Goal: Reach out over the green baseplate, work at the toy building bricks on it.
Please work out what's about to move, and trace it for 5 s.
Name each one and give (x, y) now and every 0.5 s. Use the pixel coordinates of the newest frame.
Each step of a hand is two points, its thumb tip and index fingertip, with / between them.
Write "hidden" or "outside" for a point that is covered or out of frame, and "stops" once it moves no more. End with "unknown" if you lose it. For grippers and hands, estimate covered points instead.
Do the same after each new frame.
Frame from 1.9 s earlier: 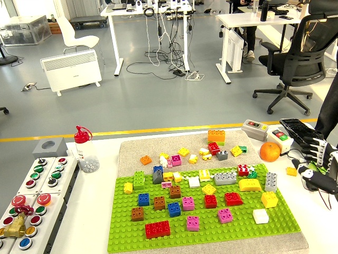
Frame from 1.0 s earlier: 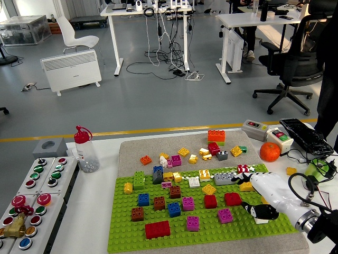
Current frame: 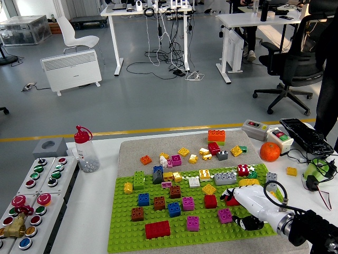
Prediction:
magenta toy brick: (225, 216) (225, 216) (225, 216) (225, 216) (224, 216) (223, 215) (223, 215) (222, 219) (219, 226) (220, 230) (217, 230)
white and black robot hand: (233, 217)/(221, 198) (232, 220)/(221, 202) (232, 221)/(221, 204) (232, 223)/(221, 208) (231, 222)/(220, 208) (230, 220)/(219, 207) (230, 220)/(220, 207) (229, 224)/(219, 211) (227, 232)/(216, 219) (227, 235)/(217, 222) (225, 235)/(214, 221)

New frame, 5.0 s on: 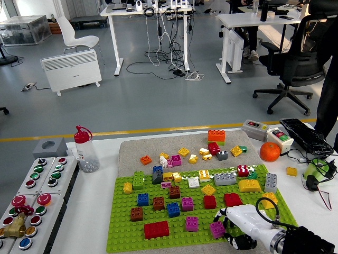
white and black robot hand: (225, 235)/(214, 221) (224, 232)/(214, 218) (223, 231)/(213, 217) (222, 232)/(212, 218) (222, 232)/(212, 219) (222, 234)/(213, 220) (222, 234)/(214, 217) (223, 232)/(215, 212) (218, 225)/(213, 205) (212, 212)/(205, 205) (217, 216)/(208, 219)

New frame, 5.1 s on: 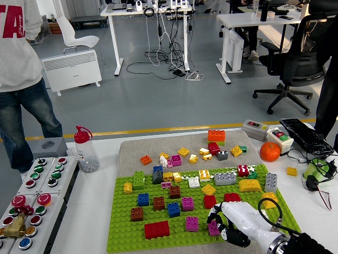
white and black robot hand: (218, 217)/(208, 222) (218, 220)/(209, 225) (220, 221)/(211, 226) (221, 222)/(213, 227) (222, 222)/(213, 227) (221, 217)/(212, 222) (211, 218)/(208, 204) (207, 212)/(206, 188) (207, 203)/(205, 180) (200, 208)/(196, 188) (193, 220)/(188, 200)

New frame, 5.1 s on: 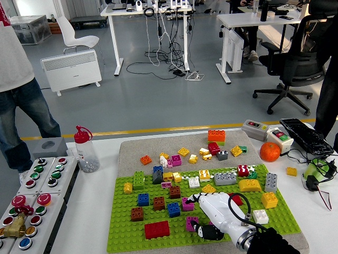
magenta toy brick: (192, 224) (192, 224) (192, 224) (192, 224) (192, 224) (192, 224) (192, 225) (191, 223) (195, 210) (213, 209) (233, 216)
white and black robot hand: (192, 222)/(186, 202) (191, 230)/(185, 210) (190, 230)/(186, 211) (190, 232)/(186, 214) (190, 231)/(187, 214) (189, 231)/(188, 215) (189, 230)/(187, 215) (188, 228)/(187, 214) (193, 215)/(191, 201) (211, 215)/(209, 200) (231, 222)/(228, 207)

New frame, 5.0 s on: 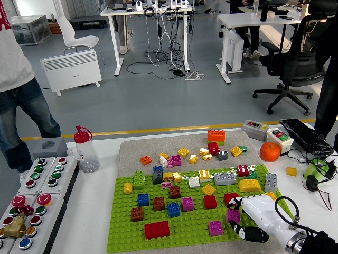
magenta toy brick: (233, 216) (233, 223) (233, 224) stops
white and black robot hand: (231, 222)/(228, 207) (231, 228)/(228, 213) (231, 230)/(227, 215) (230, 229)/(226, 215) (230, 230)/(226, 216) (230, 231)/(225, 217) (230, 232)/(225, 217) (231, 230)/(225, 217) stops

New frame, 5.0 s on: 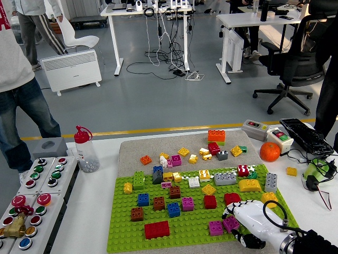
white and black robot hand: (233, 231)/(223, 217) (232, 232)/(221, 213) (236, 224)/(226, 203) (244, 210)/(236, 190) (251, 207)/(240, 206) (247, 215)/(237, 215) (246, 216)/(236, 216) (246, 218)/(236, 219) (246, 221)/(237, 223) (245, 224)/(235, 224) (243, 224)/(233, 224)

